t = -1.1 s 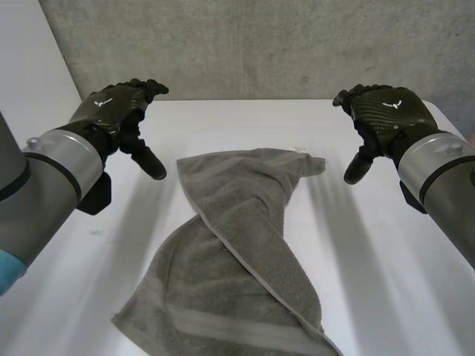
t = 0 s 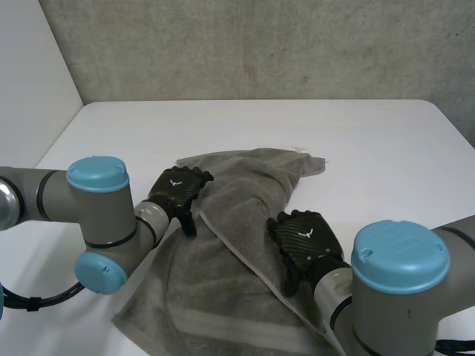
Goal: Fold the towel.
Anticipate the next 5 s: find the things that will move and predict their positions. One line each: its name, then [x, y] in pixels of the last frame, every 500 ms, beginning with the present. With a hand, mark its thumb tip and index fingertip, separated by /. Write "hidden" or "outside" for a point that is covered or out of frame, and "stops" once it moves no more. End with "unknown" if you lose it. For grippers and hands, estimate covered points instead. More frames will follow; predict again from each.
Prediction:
gray towel: [228, 261] [231, 261] [234, 262] [239, 261] [246, 259] [248, 258] [247, 259] [238, 267] [229, 176] [220, 96] [213, 163]
left robot hand: [191, 234]/[212, 178] [197, 234]/[218, 178] [205, 230]/[226, 181] [215, 224]/[233, 184] [224, 220]/[239, 187] [224, 233]/[246, 188] [221, 223]/[234, 202] [199, 221]/[212, 199] [174, 171]/[182, 148] [154, 137]/[158, 112] [158, 212]/[164, 180]
right robot hand: [289, 293]/[269, 223] [300, 286]/[285, 233] [307, 270]/[295, 235] [312, 266]/[299, 232] [327, 250]/[317, 217] [331, 245]/[321, 212] [328, 247]/[317, 217] [308, 264]/[297, 239] [307, 191]/[291, 164] [308, 131]/[289, 96] [298, 205]/[283, 163]

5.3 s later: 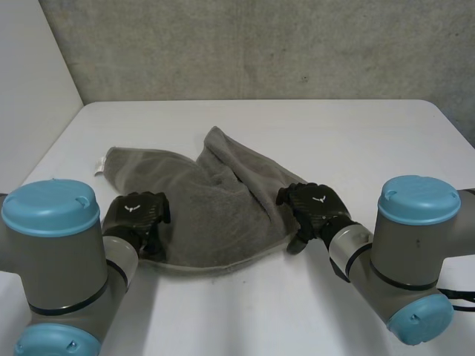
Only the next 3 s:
left robot hand: [160, 257]/[167, 221] [159, 275]/[173, 217] [162, 273]/[178, 217] [158, 257]/[170, 221] [138, 263]/[149, 225] [135, 258]/[146, 225] [131, 253]/[142, 225]
right robot hand: [292, 250]/[279, 202] [287, 241]/[273, 208] [289, 227]/[276, 201] [300, 214]/[289, 188] [307, 217]/[297, 191] [306, 221]/[296, 197] [304, 226]/[294, 202]

